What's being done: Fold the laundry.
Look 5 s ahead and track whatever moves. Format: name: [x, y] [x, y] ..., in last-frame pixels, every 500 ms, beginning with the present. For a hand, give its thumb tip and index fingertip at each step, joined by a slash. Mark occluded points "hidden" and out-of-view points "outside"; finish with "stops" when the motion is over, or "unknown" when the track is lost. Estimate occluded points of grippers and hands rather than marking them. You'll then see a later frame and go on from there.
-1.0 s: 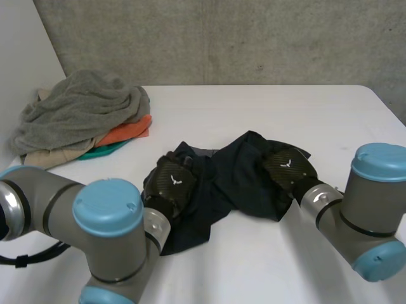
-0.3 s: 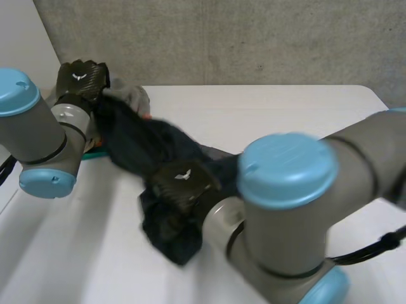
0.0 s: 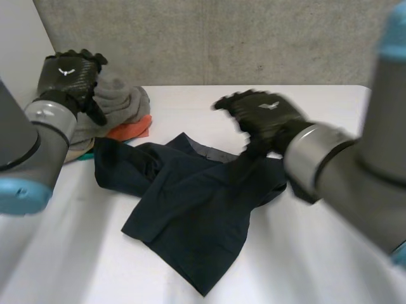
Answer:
dark navy shorts: [193, 198] [193, 198] [206, 144] [219, 141] [232, 138] [240, 141] [233, 136] [220, 123] [206, 111] [213, 174] [210, 172]
left robot hand: [102, 122]/[105, 61] [207, 212]/[208, 192] [146, 105]/[153, 85] [163, 146]/[172, 114] [181, 188]/[190, 142] [208, 190]/[212, 159] outside outside outside [126, 47]/[105, 5] [121, 242]/[134, 190]
right robot hand: [233, 177]/[215, 106] [280, 182]/[266, 162] [312, 114]/[305, 89] [286, 99]/[276, 75] [259, 85]/[246, 61] [243, 83]/[226, 56] outside outside outside [280, 61]/[275, 16] [294, 220]/[275, 178]

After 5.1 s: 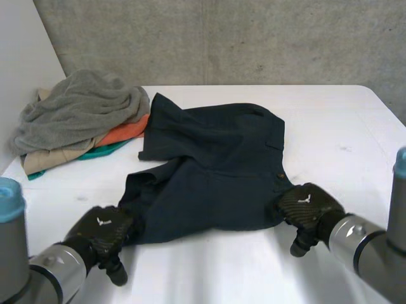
dark navy shorts: [210, 171] [208, 166] [214, 125] [220, 83] [220, 60] [214, 179] [209, 219] [209, 219] [206, 216] [205, 212] [206, 208]
left robot hand: [121, 281]/[140, 227] [129, 232]/[146, 190] outside outside outside [129, 257]/[148, 223] [141, 227]/[178, 163] [178, 184]/[193, 161] [139, 200]/[153, 164] [133, 261]/[149, 217] [149, 303]/[157, 283]
right robot hand: [296, 251]/[275, 210] [277, 219]/[259, 187] outside outside outside [301, 214]/[282, 187] [319, 253]/[292, 225] [315, 257]/[289, 227] [312, 251]/[287, 220] [307, 227]/[287, 197] [303, 203]/[292, 179]

